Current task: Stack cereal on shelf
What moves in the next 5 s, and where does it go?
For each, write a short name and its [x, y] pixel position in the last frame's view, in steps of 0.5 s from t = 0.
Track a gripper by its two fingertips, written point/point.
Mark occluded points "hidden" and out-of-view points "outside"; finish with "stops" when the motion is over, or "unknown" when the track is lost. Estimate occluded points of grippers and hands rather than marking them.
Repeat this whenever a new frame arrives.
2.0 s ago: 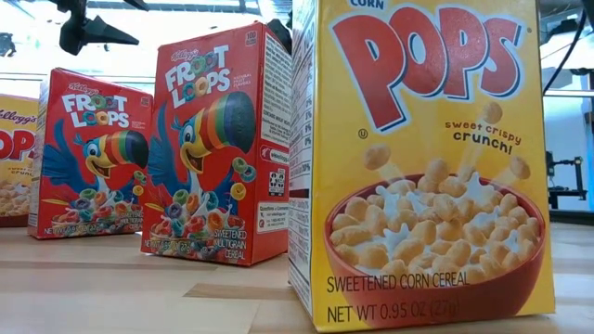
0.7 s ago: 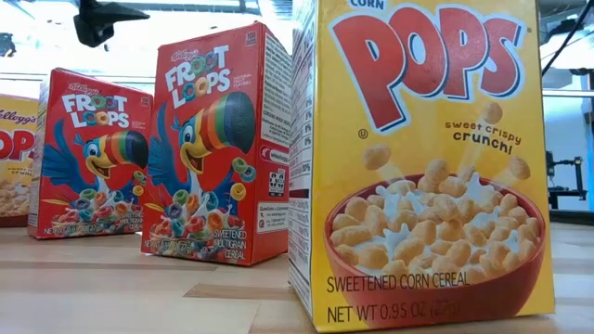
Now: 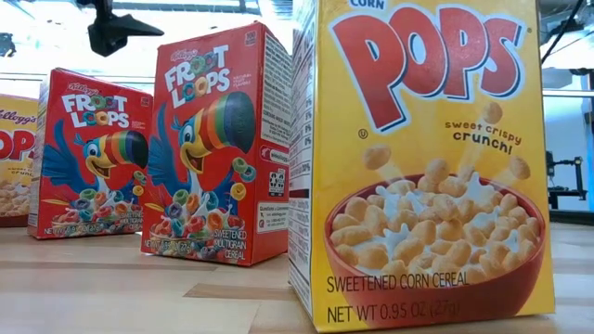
yellow Corn Pops box: [419, 150] [419, 150] [414, 149] [402, 125] [358, 59] [324, 60] [303, 82] [302, 96] stops
red Froot Loops box: [219, 147] [219, 147] [219, 147] [219, 147] [213, 143] [208, 143] stops
robot's right gripper: outside outside/[405, 38] outside/[411, 52] outside/[424, 33] outside [340, 9]/[347, 22] [314, 51]/[322, 57] [307, 68]/[315, 72] [306, 71]/[315, 76] stops

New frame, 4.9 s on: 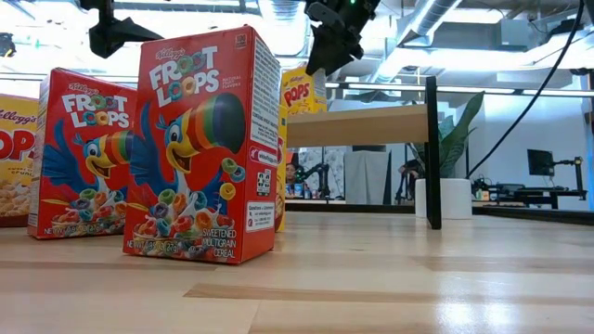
robot's right gripper: [306, 74]/[316, 80] [316, 55]/[324, 62] [333, 44]/[335, 47] [334, 72]/[335, 72] [328, 82]/[328, 83] [329, 84]/[330, 84] [328, 83]/[329, 84] [328, 83]/[328, 84] [332, 83]/[332, 84] [323, 79]/[324, 80] [324, 80]/[325, 81]

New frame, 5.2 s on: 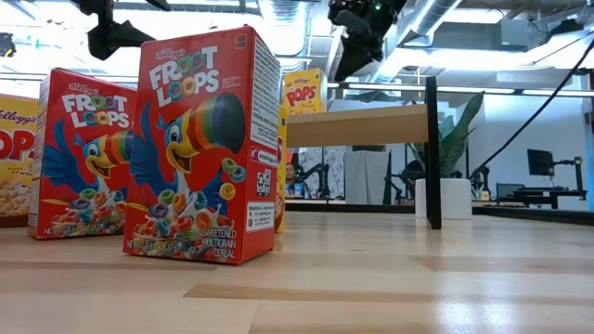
yellow Corn Pops box: [249, 168] [249, 168] [249, 168] [249, 168] [249, 168] [248, 167] [247, 166] [252, 156] [280, 113] [304, 86] [304, 89]
robot's left gripper: [165, 43]/[171, 7] [163, 35]/outside [162, 17]/outside [161, 20]/outside [163, 26]/outside [163, 28]/outside [163, 28]/outside [163, 28]/outside [164, 29]/outside stops
robot's right gripper: [335, 80]/[336, 81] [337, 25]/[335, 32] outside/[273, 19] [276, 52]/[248, 65] [278, 103]/[245, 109] [280, 116]/[249, 122] [276, 113]/[251, 122] [273, 89]/[261, 99] [299, 21]/[300, 34] [318, 60]/[324, 66] [318, 65]/[324, 70]

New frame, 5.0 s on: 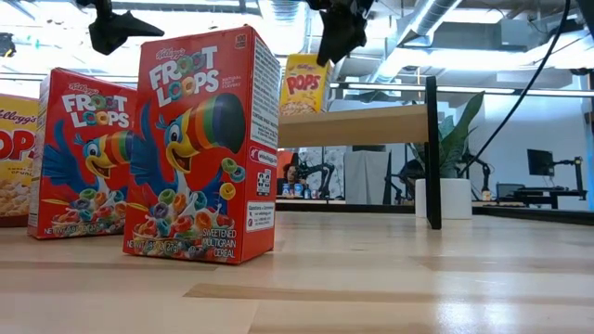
robot's left gripper: [165, 30]/outside [165, 30]/outside [165, 30]/outside [165, 30]/outside [165, 30]/outside [165, 32]/outside [165, 32]/outside [165, 32]/outside [165, 32]/outside outside [163, 10]/outside
robot's right gripper: [318, 65]/[324, 70] [318, 64]/[325, 71] [330, 64]/[337, 71] [332, 58]/[334, 63] [325, 64]/[326, 66] [323, 64]/[324, 66] [321, 74]/[323, 75] [317, 72]/[318, 73] [325, 74]/[326, 75] outside outside

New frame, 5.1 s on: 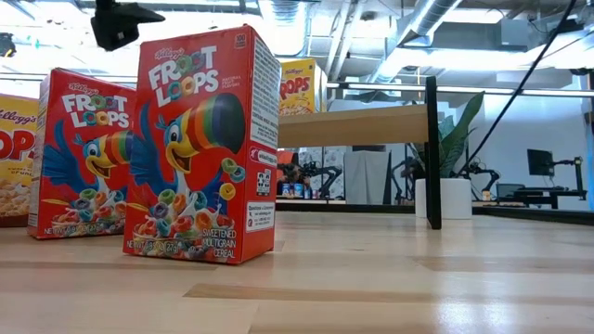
red Froot Loops box: [205, 147] [205, 147] [192, 152] [226, 207] [252, 220] [267, 220] stops
robot's left gripper: [166, 15]/outside [169, 16]/outside [167, 16]/outside [167, 19]/outside [167, 21]/outside [177, 43]/outside [188, 52]/outside [168, 10]/outside outside outside outside
robot's right gripper: outside outside/[275, 29] [241, 30]/[266, 82] outside/[278, 26] outside/[313, 20] [342, 114]/[344, 115] [343, 167]/[344, 168] [248, 3]/[253, 12] outside outside [102, 4]/[117, 34]

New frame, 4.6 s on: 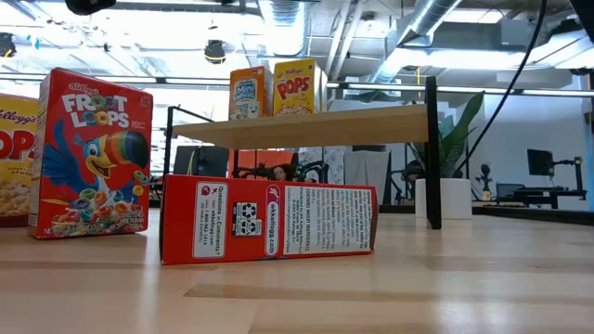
red Froot Loops box: [92, 155] [92, 155] [92, 155] [92, 155] [92, 155] [92, 155] [94, 154] [112, 113] [244, 20] [331, 29] [361, 64]
robot's left gripper: outside outside outside [127, 2]/outside [127, 3]/outside [128, 3]/outside [128, 3]/outside [128, 3]/outside [131, 4]/outside [136, 7]/outside [139, 9]/outside
robot's right gripper: outside [99, 19]/[113, 47] [127, 61]/[130, 76] [126, 58]/[127, 76] [104, 89]/[110, 104] [120, 95]/[122, 108] [127, 102]/[129, 113] [148, 59]/[150, 77] outside outside/[374, 3] [366, 42]/[378, 49]

